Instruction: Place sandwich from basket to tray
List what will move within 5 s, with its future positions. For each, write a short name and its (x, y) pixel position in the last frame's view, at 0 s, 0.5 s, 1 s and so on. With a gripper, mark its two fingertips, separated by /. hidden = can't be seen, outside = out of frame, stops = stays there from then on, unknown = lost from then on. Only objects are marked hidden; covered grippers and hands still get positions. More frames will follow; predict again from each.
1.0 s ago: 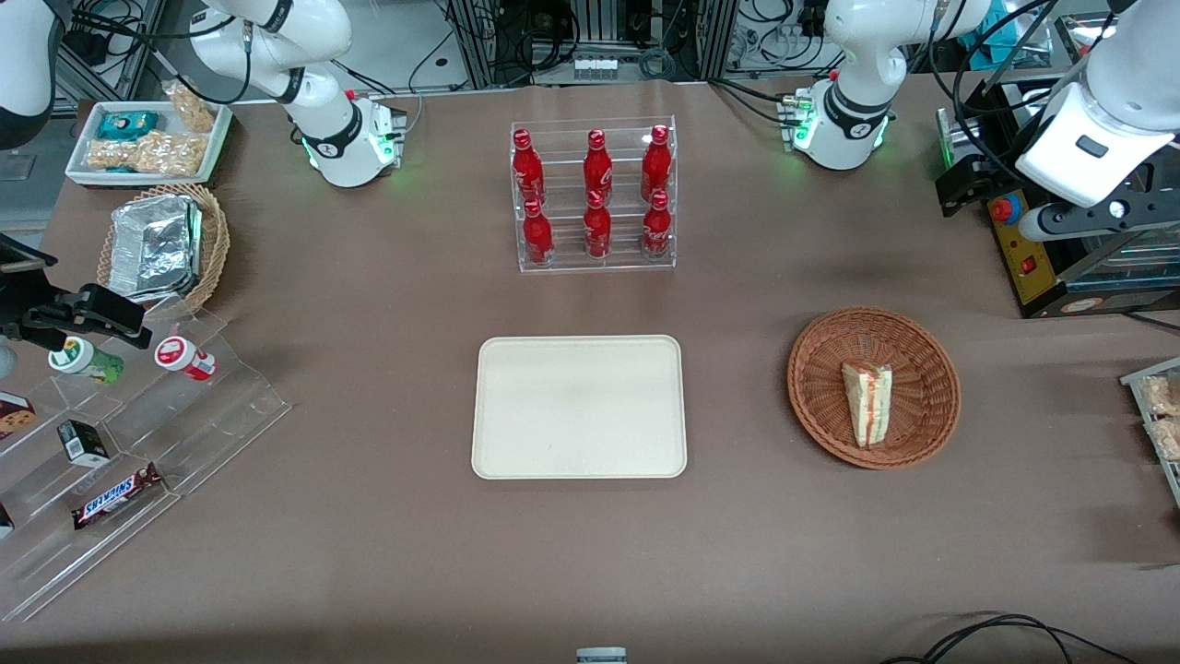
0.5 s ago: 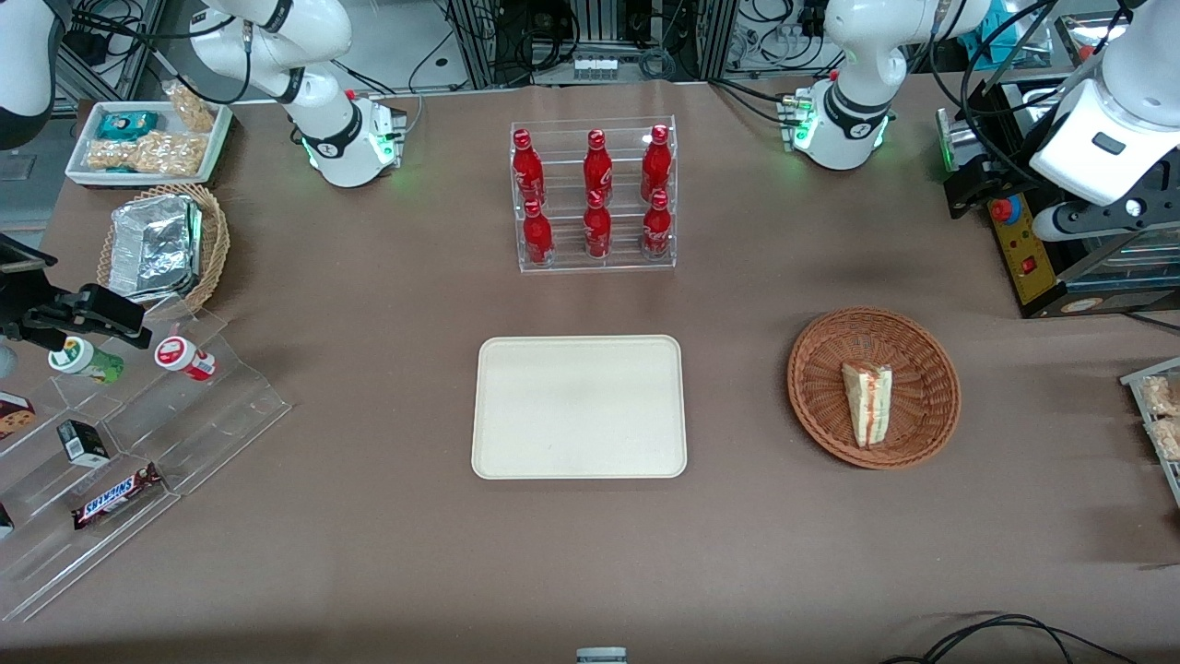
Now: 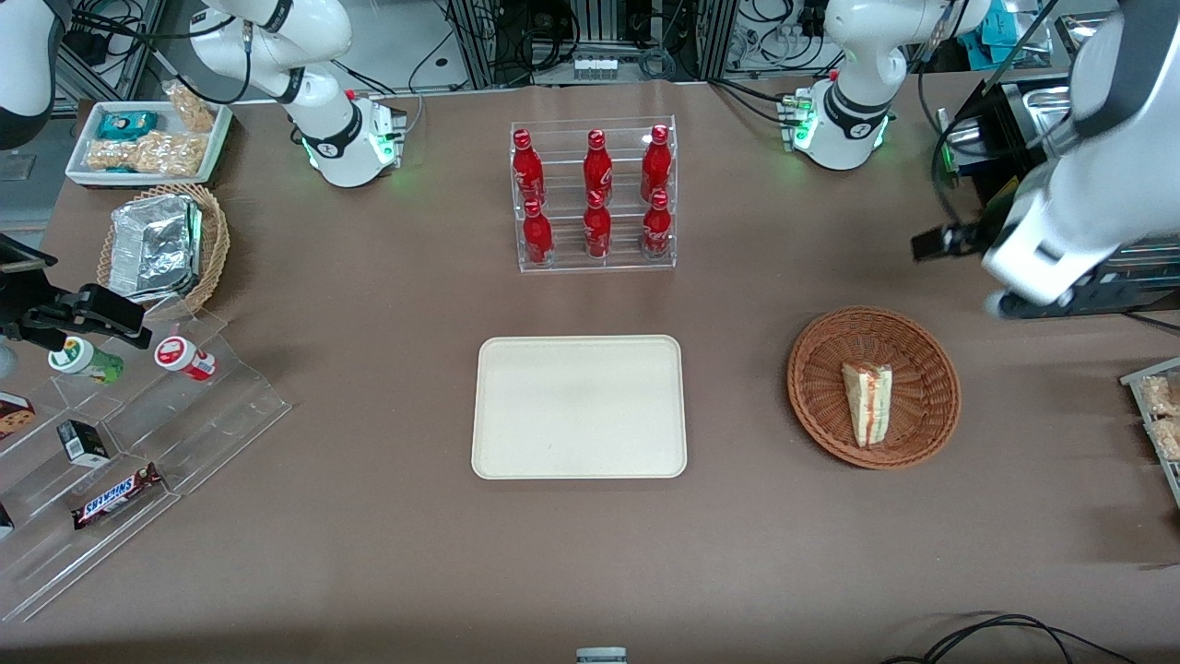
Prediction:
triangular sandwich: (867, 402) (867, 402) (867, 402) (867, 402) (867, 402) (868, 399) (860, 389) (804, 368) (687, 361) (625, 386) (595, 403)
gripper: (922, 254)/(993, 244) (876, 333)/(935, 319) (854, 361)/(906, 347) (863, 372)/(913, 359) (856, 380)/(905, 367) (849, 388)/(890, 376) (874, 370)/(884, 367) (806, 339)/(815, 338) (686, 325)/(695, 325) (626, 362)/(637, 362) (591, 376)/(607, 376)

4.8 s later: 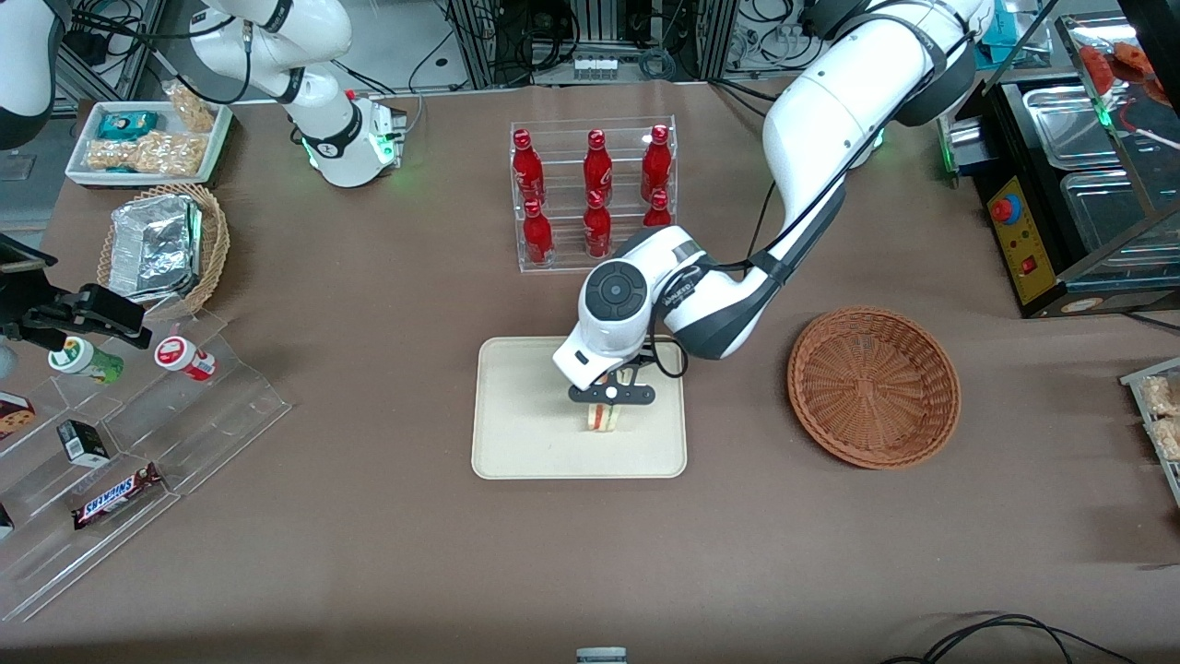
gripper: (604, 369)/(619, 369) (581, 387)/(601, 385) (569, 393)/(615, 382) (644, 371)/(702, 352) (810, 318)/(877, 301) (919, 268)/(992, 250) (979, 218)/(1055, 200) (983, 232)/(1057, 218) (961, 236)/(1035, 224) (971, 234)/(1043, 222) (976, 235)/(1048, 223)

